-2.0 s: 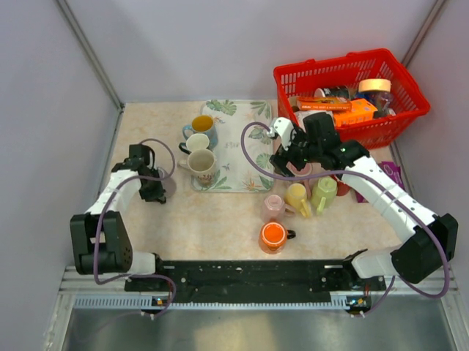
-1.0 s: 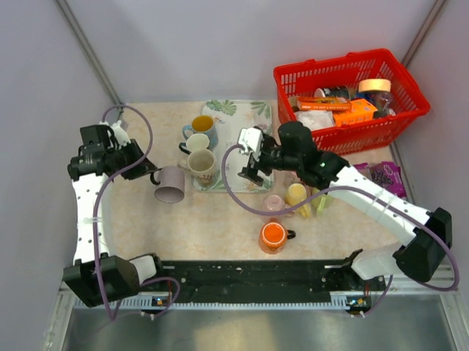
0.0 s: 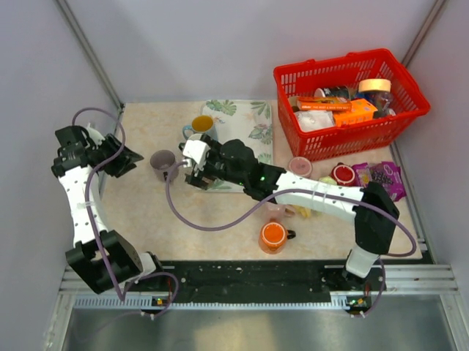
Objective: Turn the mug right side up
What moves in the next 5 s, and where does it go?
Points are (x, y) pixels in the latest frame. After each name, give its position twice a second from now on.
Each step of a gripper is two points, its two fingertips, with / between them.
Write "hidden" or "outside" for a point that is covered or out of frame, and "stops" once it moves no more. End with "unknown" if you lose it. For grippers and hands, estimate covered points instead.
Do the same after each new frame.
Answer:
purple mug with dark handle: (164, 166) (162, 170) (163, 170) (163, 171) (164, 170) (163, 165) (163, 138) (178, 94) (191, 100) (199, 106) (205, 108)
robot's left gripper: (136, 165)/(142, 157) (134, 173)/(143, 165) (145, 167)/(156, 169) (146, 167)/(161, 169) (147, 177)/(159, 181) (153, 181)/(155, 182) (147, 149)/(149, 150) (170, 102)/(171, 104) (191, 112)/(193, 114) (190, 117)/(191, 119) (193, 115)/(195, 117)
robot's right gripper: (186, 173)/(195, 147) (207, 159)/(219, 131) (243, 162)/(256, 135) (260, 149)/(276, 125) (258, 141)/(275, 120) (255, 143)/(271, 122) (256, 144)/(271, 124) (262, 146)/(278, 127) stops

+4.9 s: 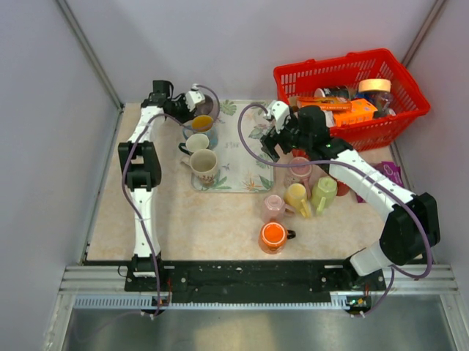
orange mug with black handle: (273, 238) (273, 238) (273, 238) (273, 238) (273, 238) (273, 238) (273, 238) (270, 237) (247, 233) (222, 230) (219, 228)
robot's left gripper: (193, 115)/(194, 117) (193, 112)/(195, 116) (193, 107)/(196, 112) (183, 95)/(194, 107) (148, 82)/(175, 92) (157, 156)/(181, 162) (157, 184)/(181, 190) (157, 187)/(178, 193) (153, 182)/(174, 187) (144, 178)/(170, 184) (137, 173)/(165, 180)
robot's right gripper: (263, 148)/(279, 128) (263, 148)/(279, 128) (263, 148)/(279, 128) (264, 149)/(279, 129) (265, 158)/(281, 138) (265, 180)/(278, 157) (282, 210)/(282, 184) (293, 241)/(282, 219) (252, 235)/(246, 219) (233, 237)/(230, 217) (230, 232)/(230, 229)

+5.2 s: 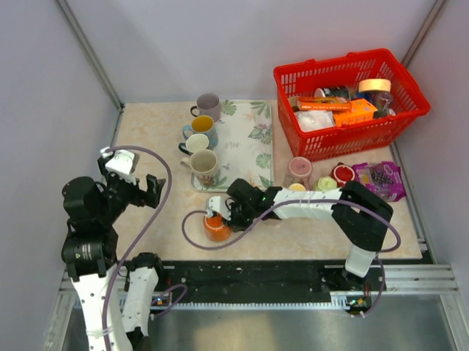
orange mug with black handle: (218, 227) (203, 185) (197, 183) (191, 181) (184, 192) (180, 216) (179, 226) (184, 222) (186, 220) stops
robot's left gripper: (136, 167)/(164, 178) (144, 161)/(164, 186) (170, 184)/(179, 203) (175, 178)/(180, 187) (178, 179)/(178, 179) (172, 204)/(172, 204) (176, 224)/(176, 224) (178, 211)/(178, 211) (180, 210)/(180, 211) (174, 202)/(179, 206) (133, 177)/(152, 179)
robot's right gripper: (234, 228)/(234, 225) (217, 193)/(217, 191) (210, 201)/(210, 200) (205, 202)/(205, 201) (198, 206)/(197, 203) (217, 189)/(224, 176) (242, 198)/(248, 179) (247, 199)/(250, 179) (240, 210)/(239, 190) (229, 217)/(227, 198) (212, 222)/(208, 203)

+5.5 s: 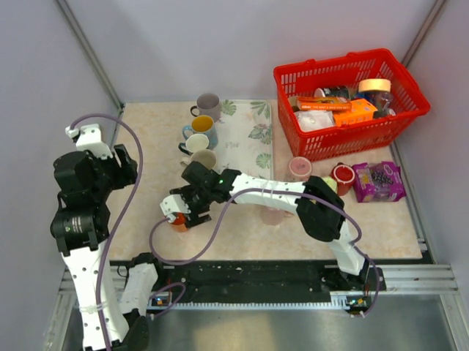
orange mug with black handle: (182, 217) (183, 214) (190, 213) (195, 215) (195, 215) (195, 215) (197, 209) (203, 195) (222, 138) (230, 125) (232, 131)
robot's left gripper: (113, 166)/(135, 162) (110, 163)/(132, 159) (112, 163)/(134, 159) (114, 163)/(137, 159) (118, 162)/(141, 159) (121, 161)/(143, 159) (122, 162)/(144, 159) (123, 156)/(145, 153) (147, 160)/(163, 165) (156, 168)/(170, 176) (159, 167)/(172, 174)
robot's right gripper: (192, 222)/(183, 202) (192, 225)/(182, 209) (191, 221)/(191, 220) (182, 235)/(185, 217) (206, 210)/(199, 189) (215, 215)/(206, 198) (207, 208)/(207, 206) (220, 190)/(219, 188) (242, 114)/(243, 112) (245, 131)/(245, 129) (246, 132)/(246, 131)

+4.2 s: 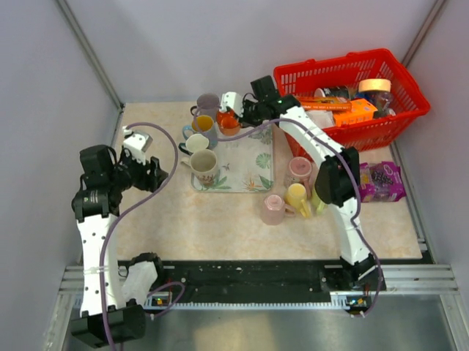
orange mug with black handle: (229, 121) (230, 127) (232, 130) (232, 129) (232, 129) (234, 125) (237, 115) (239, 110) (240, 105) stops
robot's left gripper: (152, 166)/(167, 173) (157, 168)/(171, 175) (159, 166)/(172, 173) (159, 164)/(172, 171) (158, 163)/(171, 169) (158, 163)/(171, 169) (157, 162)/(170, 168) (157, 162)/(170, 168) (157, 162)/(171, 167) (145, 157)/(168, 166) (139, 165)/(164, 167)
robot's right gripper: (243, 123)/(244, 121) (244, 129)/(245, 128) (245, 134)/(247, 127) (242, 135)/(247, 121) (233, 141)/(234, 139) (231, 134)/(231, 133) (236, 118)/(236, 118) (245, 116)/(245, 115) (248, 113)/(249, 113) (236, 127)/(243, 110) (270, 185)/(273, 157)

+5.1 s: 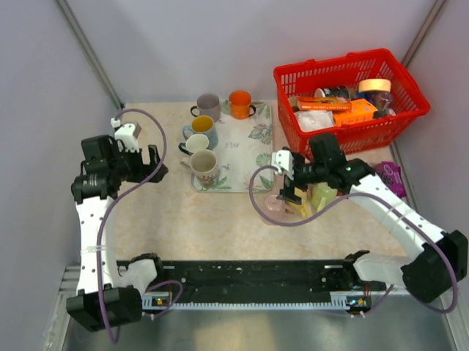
pink mug with white interior: (274, 210) (263, 215) (253, 219) (252, 219) (249, 216) (229, 179) (214, 153) (205, 153) (206, 166) (188, 222) (196, 222)
robot's left gripper: (142, 168)/(166, 169) (149, 178)/(173, 181) (152, 178)/(175, 182) (154, 177)/(176, 183) (163, 174)/(182, 184) (154, 149)/(174, 179) (177, 146)/(184, 173) (196, 150)/(197, 161) (197, 160)/(197, 161) (187, 209)/(187, 209) (191, 211)/(191, 212)
robot's right gripper: (277, 196)/(279, 168) (277, 215)/(275, 195) (257, 224)/(256, 200) (267, 234)/(265, 212) (264, 220)/(264, 217) (239, 172)/(240, 169) (221, 166)/(221, 165) (213, 169)/(213, 169) (217, 172)/(218, 171) (242, 163)/(249, 151) (252, 173)/(258, 160)

